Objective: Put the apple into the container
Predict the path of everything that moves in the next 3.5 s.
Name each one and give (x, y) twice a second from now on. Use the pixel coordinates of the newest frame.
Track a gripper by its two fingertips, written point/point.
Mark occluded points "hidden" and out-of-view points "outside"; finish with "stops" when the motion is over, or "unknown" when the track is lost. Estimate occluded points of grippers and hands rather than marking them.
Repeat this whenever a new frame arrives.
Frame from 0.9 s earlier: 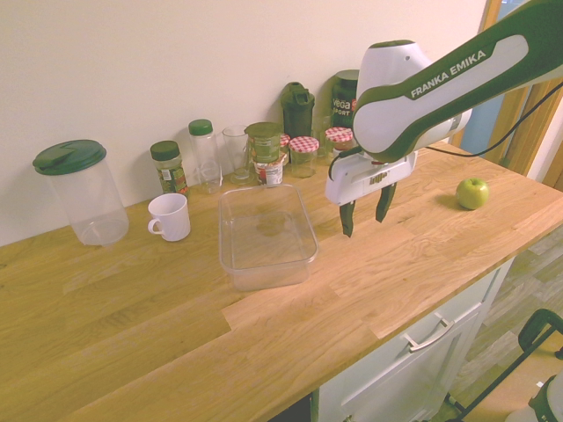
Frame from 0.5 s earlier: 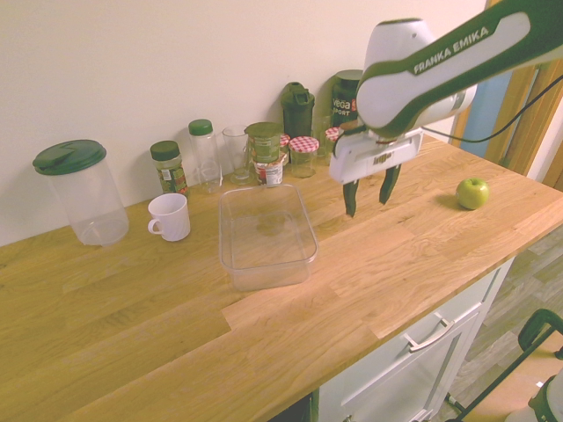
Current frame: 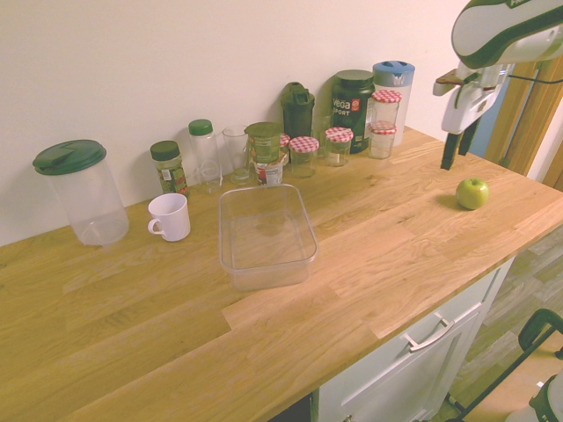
green apple: (472, 193) (472, 193) (472, 193) (472, 193) (446, 175) (387, 153) (336, 181) (285, 209)
robot gripper: (445, 169)/(462, 155) (470, 177)/(482, 162) (470, 192)/(481, 177) (467, 203)/(478, 187) (439, 187)/(452, 171) (376, 166)/(395, 149) (325, 195)/(346, 178) (274, 223)/(297, 206)

